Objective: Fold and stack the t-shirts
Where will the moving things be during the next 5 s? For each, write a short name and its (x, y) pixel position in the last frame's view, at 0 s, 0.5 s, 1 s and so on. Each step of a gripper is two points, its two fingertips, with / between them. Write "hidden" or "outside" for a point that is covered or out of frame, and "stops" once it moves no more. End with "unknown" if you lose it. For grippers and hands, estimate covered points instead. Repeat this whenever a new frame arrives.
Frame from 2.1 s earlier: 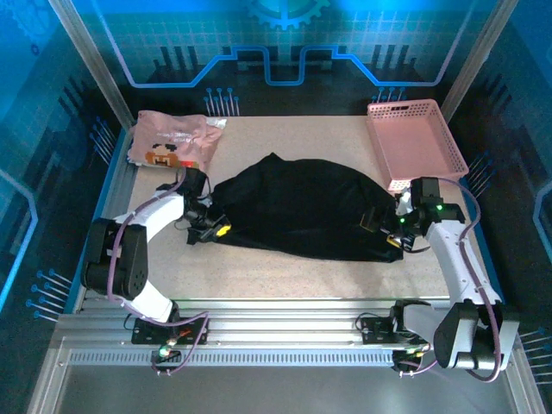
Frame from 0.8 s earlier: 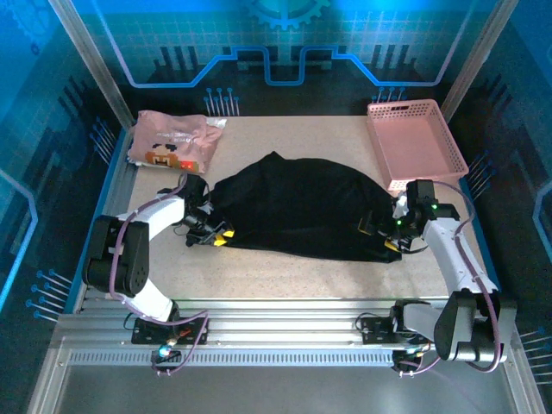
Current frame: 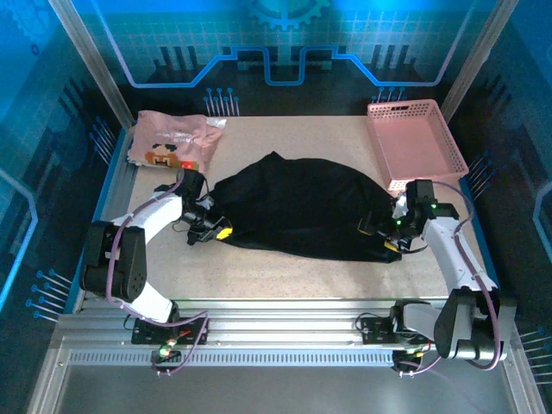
black t-shirt: (298, 213) (298, 213) (298, 213) (298, 213) (298, 213) (297, 212) (297, 212) (297, 212) (294, 215) (289, 220) (285, 224)
robot's left gripper: (229, 233)/(230, 232) (228, 234)/(232, 231) (231, 226)/(231, 226) (238, 202)/(238, 202) (247, 194)/(247, 194) (257, 191)/(257, 191) (227, 186)/(245, 176) (220, 214)/(223, 210) (200, 231)/(203, 228) (195, 239)/(200, 233) (201, 229)/(208, 220)
robot's right gripper: (362, 229)/(384, 243) (362, 229)/(384, 243) (362, 229)/(384, 243) (362, 230)/(384, 243) (362, 232)/(384, 245) (361, 233)/(383, 246) (363, 236)/(385, 249) (369, 240)/(384, 250) (379, 252)/(388, 259) (383, 263)/(395, 273) (381, 229)/(392, 237)

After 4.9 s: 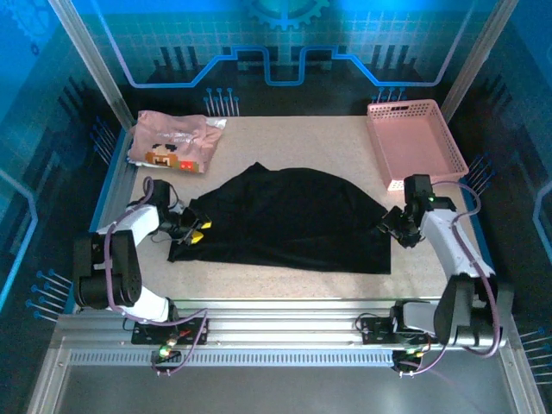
robot's right gripper: (384, 229)/(395, 238) (376, 232)/(385, 239) (373, 229)/(379, 234) (382, 230)/(382, 231) (374, 230)/(384, 240) (372, 225)/(380, 233) (379, 228)/(379, 228) (377, 228)/(385, 236) (368, 222)/(376, 229) (368, 222)/(377, 228) (369, 230)/(376, 233)

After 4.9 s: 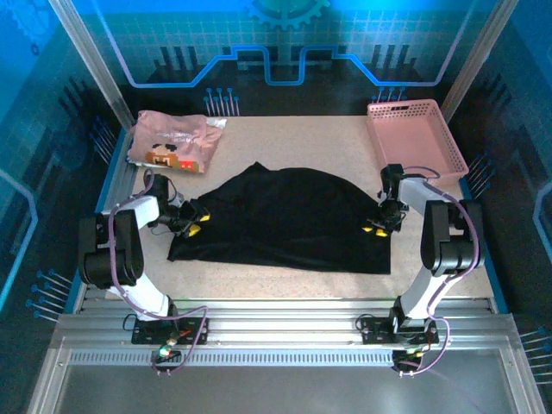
black t-shirt: (285, 224) (285, 224) (285, 224) (285, 224) (285, 221) (284, 219) (283, 218) (283, 218) (282, 217) stops
robot's left gripper: (199, 228)/(207, 218) (199, 229)/(207, 219) (197, 229)/(205, 220) (197, 230)/(205, 221) (197, 228)/(205, 218) (183, 208)/(196, 196) (182, 223)/(196, 215) (180, 217)/(191, 212) (186, 209)/(186, 209) (182, 201)/(183, 201) (180, 191)/(181, 190)
robot's right gripper: (368, 229)/(377, 233) (373, 232)/(374, 232) (379, 240)/(380, 240) (388, 239)/(388, 239) (385, 233)/(385, 233) (378, 222)/(396, 230) (335, 235)/(355, 240) (323, 240)/(343, 245) (300, 239)/(320, 241) stops

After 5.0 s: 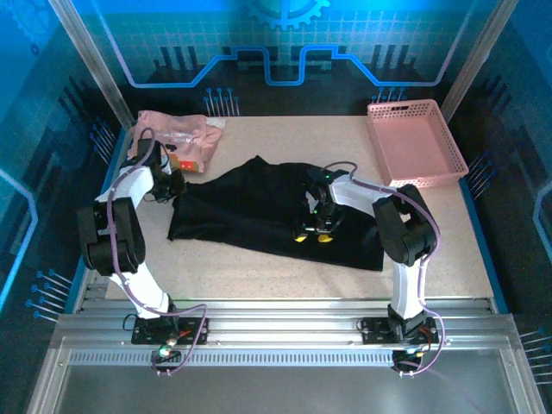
black t-shirt: (281, 213) (289, 220) (298, 227) (309, 234) (314, 236) stops
robot's left gripper: (180, 191)/(181, 191) (172, 187)/(182, 181) (182, 236)/(193, 226) (198, 256)/(205, 251) (196, 207)/(207, 196) (215, 207)/(223, 198) (215, 212)/(224, 204) (213, 218)/(221, 211) (210, 215)/(219, 208) (216, 209)/(221, 206) (220, 205)/(220, 205)
robot's right gripper: (302, 241)/(321, 242) (301, 241)/(321, 242) (313, 250)/(333, 249) (337, 267)/(359, 262) (300, 218)/(321, 215) (268, 209)/(283, 212) (266, 209)/(280, 212) (265, 212)/(275, 214) (263, 214)/(272, 216) stops

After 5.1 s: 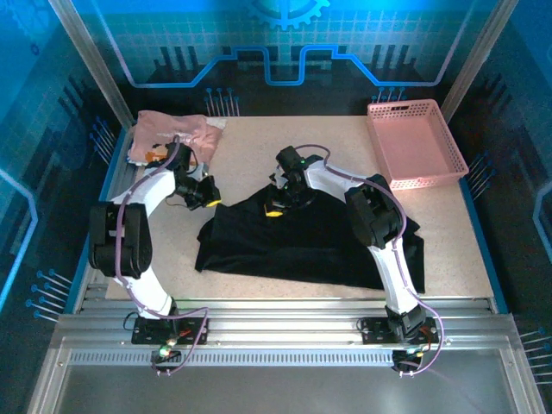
black t-shirt: (312, 237) (311, 236) (309, 232) (309, 231) (309, 231) (310, 231) (310, 231) (310, 231) (309, 231) stops
robot's left gripper: (219, 201)/(220, 201) (219, 194)/(219, 194) (218, 182)/(219, 182) (222, 182)/(222, 182) (207, 183)/(222, 173) (200, 215)/(213, 203) (225, 211)/(239, 202) (237, 235)/(251, 227) (236, 242)/(250, 234) (237, 243)/(250, 235) (235, 248)/(248, 239)
robot's right gripper: (267, 214)/(268, 215) (268, 207)/(268, 207) (272, 203)/(272, 203) (274, 202)/(274, 202) (278, 200)/(294, 204) (305, 198)/(324, 203) (282, 162)/(298, 161) (282, 169)/(293, 167) (281, 172)/(285, 171) (285, 165)/(285, 165) (297, 138)/(297, 139)

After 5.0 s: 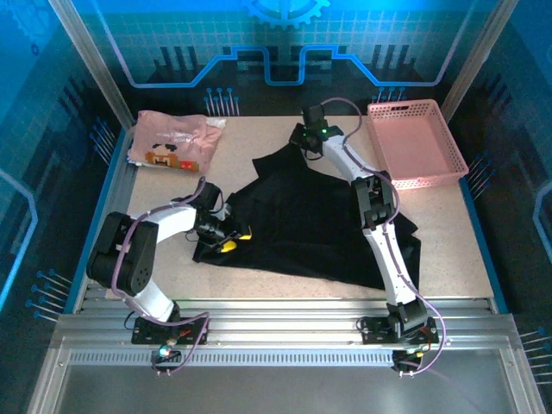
black t-shirt: (308, 227) (304, 217) (301, 220) (301, 221) (301, 221) (301, 223) (302, 225) (302, 226) (302, 227) (302, 228) (292, 229)
robot's left gripper: (235, 248)/(248, 239) (232, 257)/(246, 248) (234, 219)/(250, 208) (245, 167)/(255, 160) (265, 157)/(269, 154) (248, 161)/(252, 159) (235, 158)/(239, 155) (221, 152)/(226, 149) (241, 149)/(251, 140) (246, 230)/(256, 221) (217, 235)/(227, 224)
robot's right gripper: (297, 139)/(297, 139) (302, 126)/(302, 126) (300, 112)/(311, 123) (289, 166)/(306, 171) (294, 209)/(310, 213) (312, 228)/(329, 229) (321, 237)/(340, 236) (324, 239)/(342, 237) (317, 209)/(339, 211) (355, 194)/(376, 202) (362, 217)/(379, 230)

